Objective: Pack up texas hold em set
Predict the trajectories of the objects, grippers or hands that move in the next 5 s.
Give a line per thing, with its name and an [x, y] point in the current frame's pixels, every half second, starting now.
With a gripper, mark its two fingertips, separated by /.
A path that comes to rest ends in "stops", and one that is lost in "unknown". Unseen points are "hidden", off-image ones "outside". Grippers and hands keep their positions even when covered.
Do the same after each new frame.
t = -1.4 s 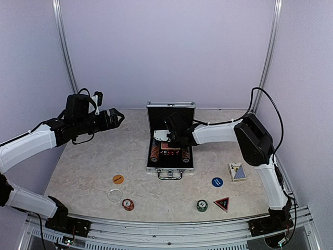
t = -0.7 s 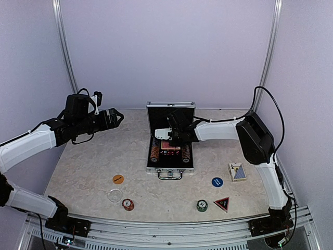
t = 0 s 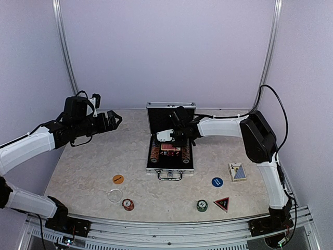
blue card deck: [237, 172] [237, 172] [237, 172] [237, 172] [237, 172] [237, 172] [237, 172] [237, 172] [236, 171] [229, 165] [221, 158]
robot's right gripper: [171, 139]/[171, 139] [171, 142]/[171, 141] [169, 132]/[169, 132] [175, 150]/[175, 144] [185, 145]/[194, 133] [209, 145]/[227, 141] [224, 160]/[243, 165] [238, 169]/[255, 181] [232, 168]/[247, 180] [223, 163]/[236, 175] [202, 154]/[217, 164]

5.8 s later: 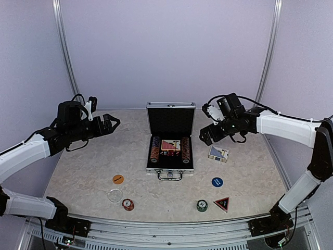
blue card deck: [219, 154] [219, 154] [219, 154] [219, 154] [219, 154] [219, 154] [218, 154] [218, 152] [214, 144] [207, 144] [197, 144]
robot's left gripper: [104, 126]/[119, 121] [104, 127]/[119, 122] [104, 128]/[119, 123] [104, 129]/[119, 124] [104, 129]/[119, 124] [104, 129]/[119, 124] [104, 129]/[119, 124] [104, 129]/[119, 124] [104, 129]/[119, 124] [99, 127]/[116, 123] [98, 129]/[113, 125]
robot's right gripper: [200, 138]/[217, 129] [208, 151]/[218, 136] [210, 150]/[218, 136] [209, 153]/[216, 140] [211, 158]/[218, 145] [212, 159]/[218, 147] [211, 157]/[216, 148] [211, 155]/[216, 146] [207, 145]/[212, 134] [199, 149]/[203, 137] [189, 150]/[193, 138]

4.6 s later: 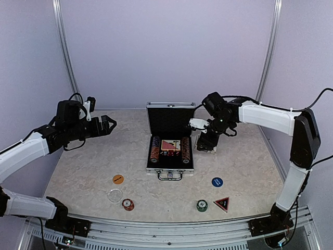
blue card deck: [206, 144] [195, 144] [188, 145] [183, 145] [179, 144] [172, 143] [168, 150] [168, 154] [169, 157] stops
robot's right gripper: [198, 149]/[202, 137] [188, 150]/[191, 137] [181, 153]/[184, 140] [175, 151]/[179, 138] [171, 151]/[174, 138] [164, 149]/[168, 136] [161, 156]/[163, 144] [161, 161]/[164, 149] [162, 163]/[164, 151] [164, 165]/[166, 153] [164, 166]/[167, 154]

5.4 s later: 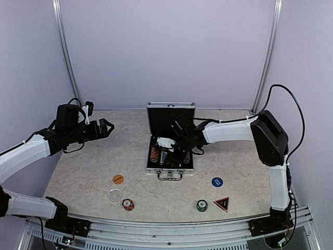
robot's right gripper: [164, 166]/[167, 154] [164, 166]/[166, 154] [164, 166]/[167, 152] [164, 166]/[168, 151] [166, 162]/[170, 147] [166, 152]/[168, 147] [165, 152]/[165, 152] [163, 155]/[163, 155] [169, 153]/[171, 148] [171, 155]/[181, 136] [180, 149]/[194, 133]

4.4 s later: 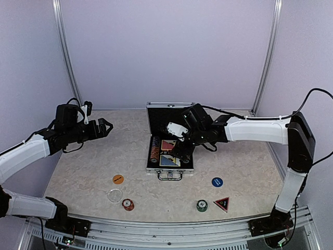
robot's left gripper: [96, 130]/[112, 126] [95, 130]/[111, 125] [97, 134]/[112, 128] [100, 140]/[117, 135] [101, 155]/[120, 150] [102, 178]/[122, 174] [104, 189]/[125, 189] [102, 193]/[123, 194] [103, 194]/[125, 195] [104, 195]/[124, 196] [105, 196]/[125, 198]
robot's right gripper: [171, 155]/[179, 136] [178, 151]/[192, 135] [189, 140]/[207, 127] [199, 138]/[218, 131] [198, 143]/[217, 136] [197, 146]/[216, 139] [197, 148]/[215, 140] stops

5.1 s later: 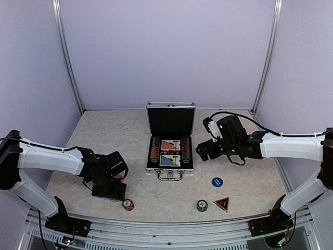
clear round dealer button: [115, 195] [115, 195] [114, 195] [114, 195] [120, 187] [125, 180] [131, 174] [138, 165] [144, 157] [150, 151] [155, 148]
robot's left gripper: [105, 196]/[124, 198] [106, 196]/[123, 198] [108, 195]/[122, 197] [108, 195]/[122, 197] [112, 187]/[126, 189] [118, 179]/[131, 181] [123, 173]/[137, 176] [131, 163]/[145, 165] [135, 155]/[148, 158] [142, 148]/[155, 151] [147, 146]/[160, 148]

